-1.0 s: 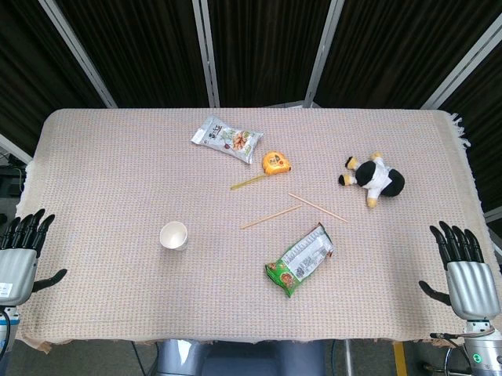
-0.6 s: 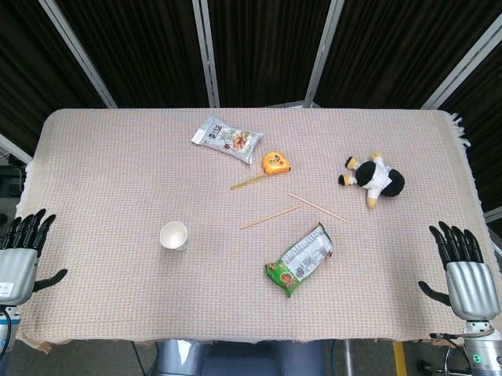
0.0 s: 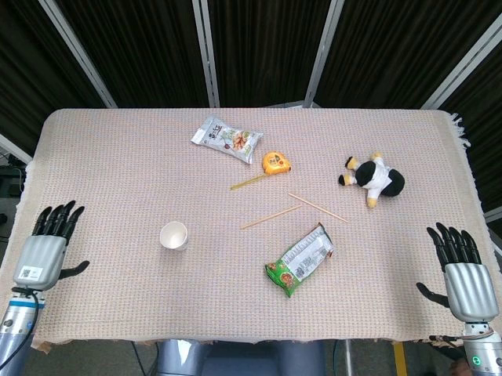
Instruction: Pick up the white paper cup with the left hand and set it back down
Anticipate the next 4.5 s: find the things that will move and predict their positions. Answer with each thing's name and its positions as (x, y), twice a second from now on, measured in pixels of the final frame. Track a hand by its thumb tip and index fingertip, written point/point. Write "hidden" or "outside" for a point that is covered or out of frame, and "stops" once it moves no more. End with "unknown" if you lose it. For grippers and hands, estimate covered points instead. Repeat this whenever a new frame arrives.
white paper cup: (174, 236) (174, 236) (174, 236) (180, 237) (183, 237) (173, 237) (172, 237) (178, 238) (190, 240) (186, 239)
left robot hand: (88, 262)/(83, 207) (145, 257)/(156, 209) (171, 258)/(183, 215) (180, 247)/(185, 223) (184, 246)/(186, 223) (171, 250)/(174, 208) (171, 250)/(176, 216) (179, 250)/(182, 227) (194, 251)/(194, 229) (187, 254)/(183, 218)
right robot hand: (417, 284)/(428, 228) (417, 284)/(427, 228) (418, 283)/(431, 226) (422, 281)/(436, 225) (421, 282)/(434, 225) (419, 283)/(432, 227) (420, 283)/(433, 227) (421, 283)/(436, 226) stops

